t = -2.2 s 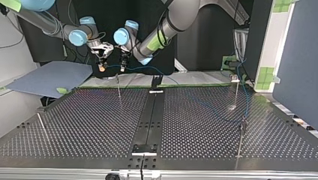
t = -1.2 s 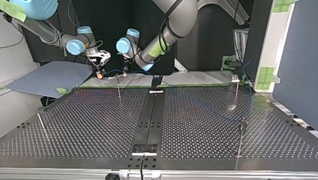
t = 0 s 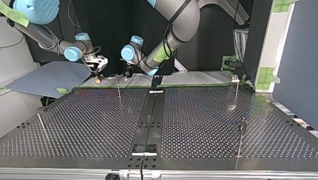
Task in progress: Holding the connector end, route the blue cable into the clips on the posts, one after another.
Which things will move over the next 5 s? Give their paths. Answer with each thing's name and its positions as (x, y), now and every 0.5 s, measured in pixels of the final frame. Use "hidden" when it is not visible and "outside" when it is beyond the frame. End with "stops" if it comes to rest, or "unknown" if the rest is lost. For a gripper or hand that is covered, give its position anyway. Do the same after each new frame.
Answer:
blue cable: (189, 98) (189, 101) (188, 101) (188, 102) (188, 103) (188, 103) (188, 101) (189, 96) (189, 90) (189, 89) (188, 88)
robot's left gripper: (126, 80) (127, 82) (130, 86) (132, 91) (134, 93) (136, 94) (130, 91) (131, 87) (135, 76) (131, 75) (123, 72)
robot's right gripper: (100, 79) (99, 80) (99, 83) (97, 87) stops

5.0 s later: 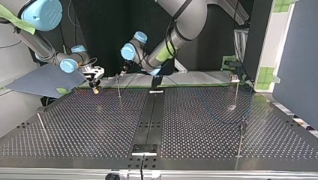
robot's left gripper: (123, 72) (120, 72) (119, 72) (122, 73) (122, 73) (123, 73) (127, 79) (132, 73) (136, 68) (143, 65) (148, 64)

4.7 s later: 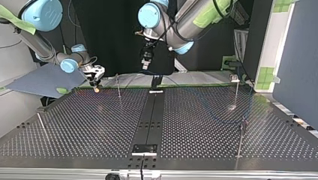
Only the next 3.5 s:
blue cable: (188, 87) (187, 89) (186, 91) (183, 93) stops
robot's left gripper: (145, 65) (151, 64) (157, 59) (161, 52) stops
robot's right gripper: (99, 88) (94, 86) (88, 87) (81, 94) stops

